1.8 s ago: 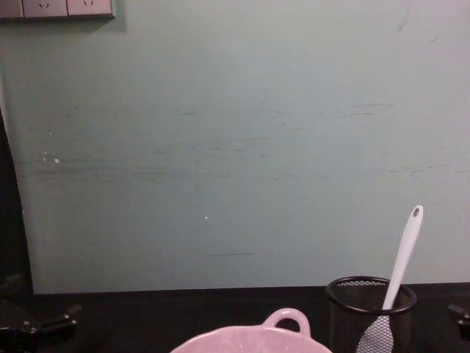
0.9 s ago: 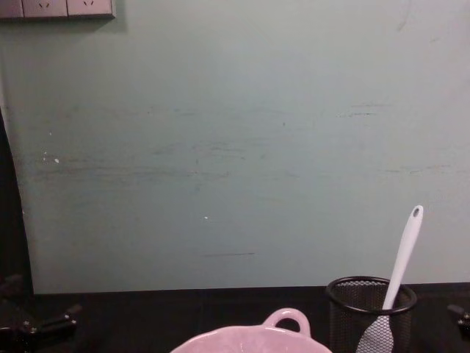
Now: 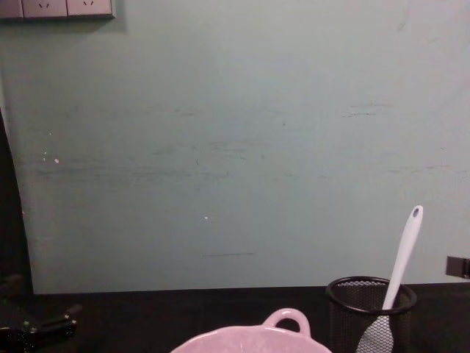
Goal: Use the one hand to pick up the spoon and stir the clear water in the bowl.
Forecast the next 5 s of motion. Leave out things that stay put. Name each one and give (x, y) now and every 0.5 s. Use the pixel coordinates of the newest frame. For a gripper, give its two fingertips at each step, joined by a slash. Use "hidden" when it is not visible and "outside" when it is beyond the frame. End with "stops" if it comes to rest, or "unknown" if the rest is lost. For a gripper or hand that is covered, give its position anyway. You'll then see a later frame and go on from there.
white silicone spatula: (390, 296) (390, 296) (390, 296) (390, 296) (390, 296) (391, 295) (391, 290) (390, 227) (359, 162) (286, 197) (251, 287)
robot's right gripper: (452, 268)/outside (415, 241)/(454, 264) (380, 230)/(419, 249) (376, 230)/(415, 248) (384, 234)/(408, 245) (396, 238)/(402, 241) (397, 233)/(402, 235) (396, 157)/(401, 158) (368, 78)/(373, 79) (278, 127)/(283, 126) (236, 224)/(241, 220)

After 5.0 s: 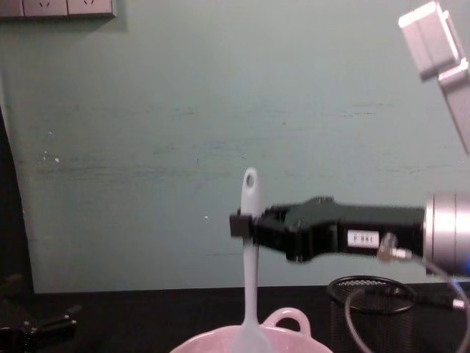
white silicone spatula: (251, 287) (230, 313) (208, 321) (211, 303) (224, 296) (228, 306) (233, 315) (200, 305) (229, 288) (263, 295) (249, 308)
robot's right gripper: (236, 224)/(241, 220) (212, 278)/(216, 272) (181, 269)/(187, 264) (184, 240)/(190, 237) (221, 227)/(227, 224) (247, 241)/(253, 237) (214, 257)/(220, 253) (183, 243)/(189, 240) (213, 220)/(219, 217) (254, 223)/(260, 220) (231, 249)/(237, 246)

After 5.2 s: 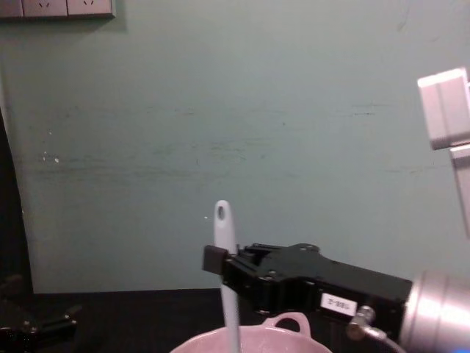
white silicone spatula: (231, 315) (192, 304) (220, 290) (257, 288) (258, 307) (210, 312) (191, 303) (217, 291) (251, 291) (231, 302) (210, 313)
robot's right gripper: (209, 255)/(216, 252) (175, 240)/(182, 237) (200, 222)/(207, 220) (241, 214)/(248, 212) (239, 246)/(245, 243) (188, 257)/(195, 253) (167, 239)/(174, 237) (197, 220)/(204, 219) (240, 222)/(247, 220) (229, 241)/(235, 238) (183, 249)/(190, 246)

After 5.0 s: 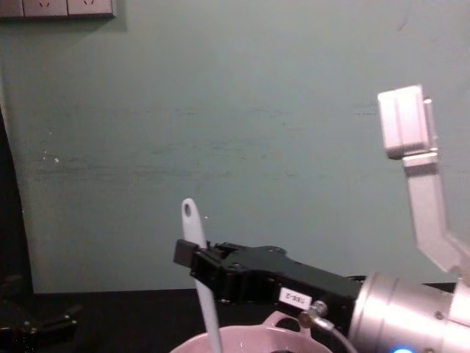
white silicone spatula: (210, 313) (189, 314) (217, 296) (254, 299) (243, 311) (229, 304) (240, 283) (252, 262) (279, 231) (342, 182) (375, 183)
robot's right gripper: (183, 249)/(190, 246) (166, 250)/(173, 249) (200, 226)/(207, 224) (227, 234)/(234, 231) (215, 249)/(222, 246) (184, 250)/(190, 248) (177, 243)/(184, 241) (218, 192)/(224, 192) (260, 149)/(266, 151) (332, 106)/(338, 108) (374, 113)/(379, 115)

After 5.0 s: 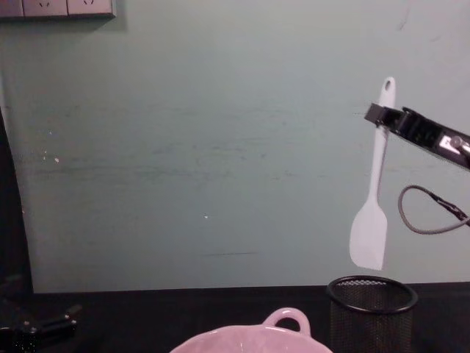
white silicone spatula: (375, 183) (392, 209) (402, 229) (407, 246) (408, 257) (406, 269) (405, 273) (407, 268) (409, 263) (410, 268) (408, 273)
robot's right gripper: (374, 113)/(379, 115) (398, 140)/(404, 143) (411, 157)/(417, 160) (416, 175)/(422, 178) (420, 188)/(426, 191) (418, 199)/(424, 203) (414, 207)/(420, 210) (419, 203)/(425, 206) (426, 191)/(432, 195) (426, 198)/(432, 201) (421, 202)/(427, 205)

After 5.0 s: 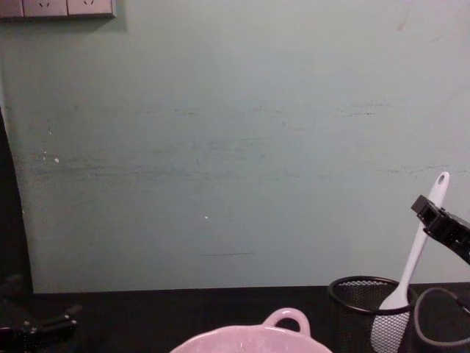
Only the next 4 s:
white silicone spatula: (408, 273) (404, 277) (399, 280) stops
robot's right gripper: (421, 202)/(427, 205) (418, 204)/(425, 207) (406, 197)/(432, 209) (397, 193)/(443, 214) (406, 188)/(452, 209) outside outside outside outside

